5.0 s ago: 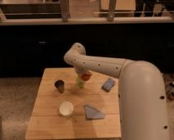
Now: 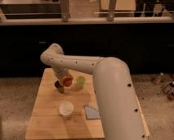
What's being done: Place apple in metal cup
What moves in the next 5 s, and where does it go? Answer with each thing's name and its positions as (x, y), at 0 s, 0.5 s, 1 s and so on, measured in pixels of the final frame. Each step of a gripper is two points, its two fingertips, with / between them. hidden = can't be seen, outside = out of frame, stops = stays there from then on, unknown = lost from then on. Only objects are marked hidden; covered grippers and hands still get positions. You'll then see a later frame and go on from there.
red apple: (67, 82) (66, 82) (65, 82) (63, 81) (61, 81) (59, 81) (59, 81) (59, 81) (58, 80) (58, 81) (60, 83)
robot gripper: (63, 84)/(73, 80) (62, 84)/(72, 79) (61, 84)/(71, 79) (58, 84)/(69, 79) (55, 83)/(66, 79) (54, 83)/(65, 78) (53, 83)/(64, 79) (53, 82)/(64, 78) (52, 82)/(64, 78) (50, 82)/(65, 77) (47, 83)/(68, 75)

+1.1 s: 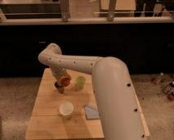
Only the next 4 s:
red apple: (65, 82) (63, 81) (60, 81) (59, 81) (59, 81) (58, 81) (58, 80) (59, 82) (60, 83)
robot gripper: (61, 84)/(71, 79) (58, 83)/(68, 79) (55, 83)/(66, 79) (54, 83)/(64, 78) (53, 83)/(64, 79) (53, 82)/(64, 78) (52, 82)/(63, 78) (49, 83)/(66, 77) (47, 83)/(68, 75)

